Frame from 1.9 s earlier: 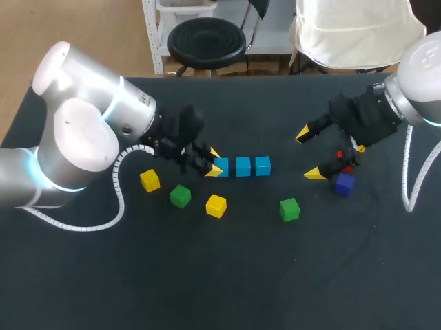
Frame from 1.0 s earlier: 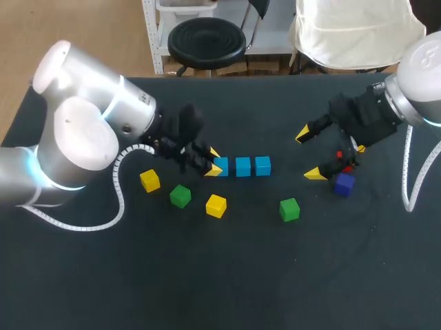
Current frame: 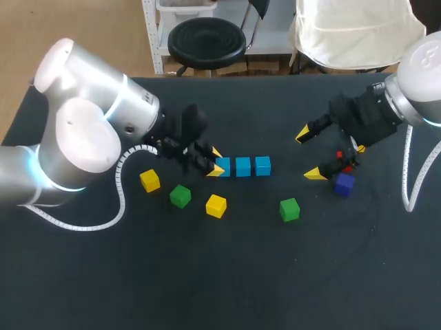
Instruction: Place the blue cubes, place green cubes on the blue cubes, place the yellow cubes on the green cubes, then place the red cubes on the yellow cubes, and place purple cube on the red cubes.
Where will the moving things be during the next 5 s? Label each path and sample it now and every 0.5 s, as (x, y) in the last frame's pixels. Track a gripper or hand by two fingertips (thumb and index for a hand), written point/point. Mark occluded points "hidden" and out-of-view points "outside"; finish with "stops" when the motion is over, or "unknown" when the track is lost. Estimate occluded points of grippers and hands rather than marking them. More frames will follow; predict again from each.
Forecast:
robot's left gripper: (220, 161)/(221, 171) (220, 161)/(220, 171) (220, 162)/(221, 171) (219, 156)/(221, 177) (218, 154)/(221, 177) (215, 147)/(219, 175) (209, 135)/(210, 163) (202, 132)/(203, 160) stops

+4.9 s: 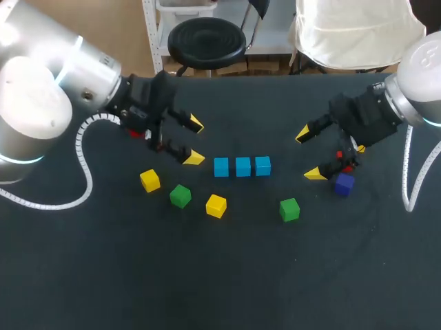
human hand: outside outside (296, 44)/(293, 54) (389, 52)/(407, 60) outside outside outside outside outside outside outside
robot's left gripper: (200, 130)/(201, 159) (194, 128)/(194, 157) (186, 121)/(183, 150) (177, 119)/(176, 146) stops
robot's right gripper: (307, 175)/(300, 141) (307, 175)/(300, 141) (307, 175)/(300, 141) (307, 175)/(300, 141) (307, 175)/(299, 142) (312, 200)/(298, 166) (315, 229)/(300, 194) (306, 230)/(290, 194) (304, 224)/(286, 189) (296, 222)/(279, 193) (290, 213)/(283, 202)

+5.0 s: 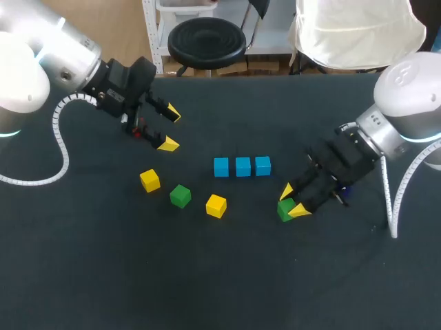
green cube: (287, 210) (283, 195) (276, 184) (269, 174) (263, 165) (261, 161) (260, 162) (259, 160) stops
robot's right gripper: (290, 213)/(283, 202) (284, 198)/(280, 186) (268, 180)/(266, 167) (265, 179)/(262, 167) (263, 165)/(261, 153) (261, 165)/(260, 153) (259, 165)/(258, 153) (259, 165)/(258, 154) (257, 162)/(256, 151) stops

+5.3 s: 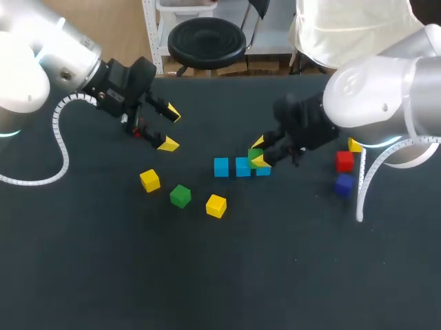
robot's right gripper: (255, 162)/(256, 151) (256, 162)/(256, 151) (256, 161)/(256, 151) (255, 160)/(256, 150) (255, 161)/(256, 151) (255, 161)/(256, 151) (254, 159)/(255, 149) (254, 159)/(255, 149) (254, 162)/(255, 148) (255, 167)/(257, 136) (276, 161)/(269, 126)

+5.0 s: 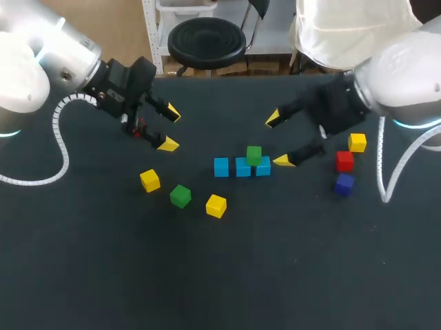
robot's left gripper: (177, 119)/(175, 146) (177, 119)/(175, 146) (178, 121)/(175, 148) (175, 154)/(164, 185) (176, 157)/(163, 189) (183, 164)/(163, 194) (180, 173)/(160, 202) (182, 181)/(166, 203) (181, 184)/(171, 198) (182, 184)/(171, 199) (183, 188)/(176, 198)
robot's right gripper: (276, 161)/(269, 126) (291, 165)/(283, 127) (294, 167)/(287, 130) stops

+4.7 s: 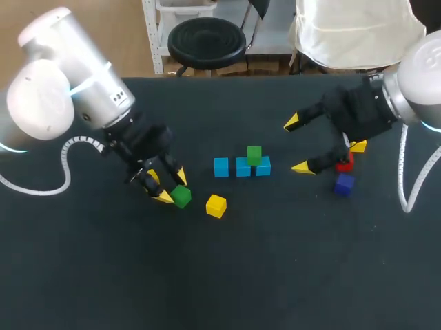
green cube: (181, 197) (183, 185) (190, 168) (192, 160) (195, 157) (197, 154) (208, 156) (223, 160) (226, 159) (230, 158) (233, 158)
robot's left gripper: (183, 185)/(172, 200) (183, 177)/(177, 187) (189, 160)/(185, 171) (189, 153)/(187, 164) (193, 152)/(191, 163) (193, 151)/(191, 162) (208, 148)/(208, 158) (220, 155)/(221, 164) (224, 153)/(226, 163) (225, 153)/(226, 162) (228, 152)/(229, 162)

